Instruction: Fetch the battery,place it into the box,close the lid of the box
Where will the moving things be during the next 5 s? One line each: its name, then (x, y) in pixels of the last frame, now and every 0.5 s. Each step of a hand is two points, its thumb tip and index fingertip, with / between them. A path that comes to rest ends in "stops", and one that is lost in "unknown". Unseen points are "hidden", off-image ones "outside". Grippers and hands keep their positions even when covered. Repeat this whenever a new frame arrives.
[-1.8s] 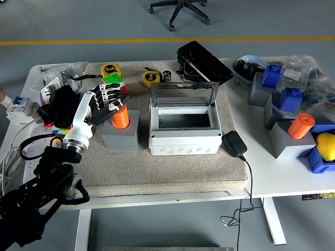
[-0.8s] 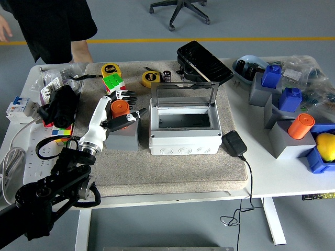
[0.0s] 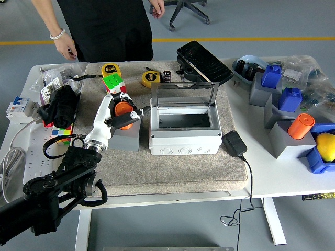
orange cylindrical battery: (124, 116) (120, 113) (121, 106) (158, 108) (189, 110) (192, 110) (180, 118) (176, 120) (174, 120) (174, 119) (180, 118)
left robot hand: (150, 108)/(136, 108) (146, 103)/(129, 105) (147, 94)/(131, 96) (187, 112)/(172, 100) (220, 128)/(206, 106) (222, 126)/(208, 106) (223, 126)/(213, 105) (218, 121)/(208, 102) (206, 116)/(194, 100) (186, 122)/(173, 108) (198, 127)/(186, 115)
human hand on the left: (76, 54)/(74, 59) (88, 47)/(87, 52) (117, 43)/(115, 47) (115, 46)/(113, 50) stops
human hand on the right: (159, 13)/(158, 18) (196, 41)/(200, 43) (218, 55)/(221, 58) (206, 51)/(210, 56) (185, 59)/(189, 68) (172, 79)/(177, 86) (171, 82)/(176, 91) (170, 82)/(176, 94) (170, 81)/(176, 98) stops

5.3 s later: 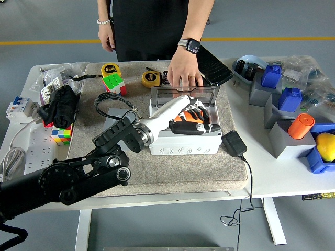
orange cylindrical battery: (189, 117) (195, 123) stops
transparent box lid: (185, 96) (185, 96) (185, 96) (185, 98) (185, 102) (185, 116) stops
left robot hand: (220, 127)/(208, 116) (220, 95)/(209, 77) (209, 98)/(198, 75) (210, 107)/(198, 87) (216, 117)/(202, 101) (213, 130)/(199, 119) (201, 93)/(189, 86) (130, 40)/(129, 46) (80, 40)/(85, 48) (62, 40)/(66, 48) (46, 37)/(50, 44)
human hand on the left: (114, 47)/(112, 52) (114, 47)/(112, 52) (114, 47)/(112, 52) (114, 48)/(113, 52) (114, 49)/(113, 53) (115, 50)/(113, 54) (113, 35)/(111, 38) outside outside outside outside
human hand on the right: (170, 83)/(176, 100) (170, 83)/(176, 100) (170, 83)/(176, 100) (170, 82)/(176, 99) (171, 82)/(176, 97) (170, 81)/(176, 98) (169, 76)/(175, 96) (150, 38)/(154, 43) (1, 35)/(3, 38) outside outside

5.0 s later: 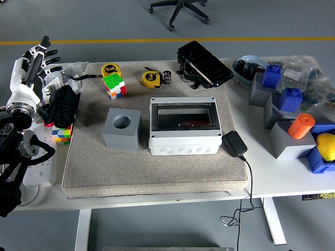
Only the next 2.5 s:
left robot hand: (46, 37)/(50, 44) (38, 31)/(42, 39) (37, 29)/(41, 37) stops

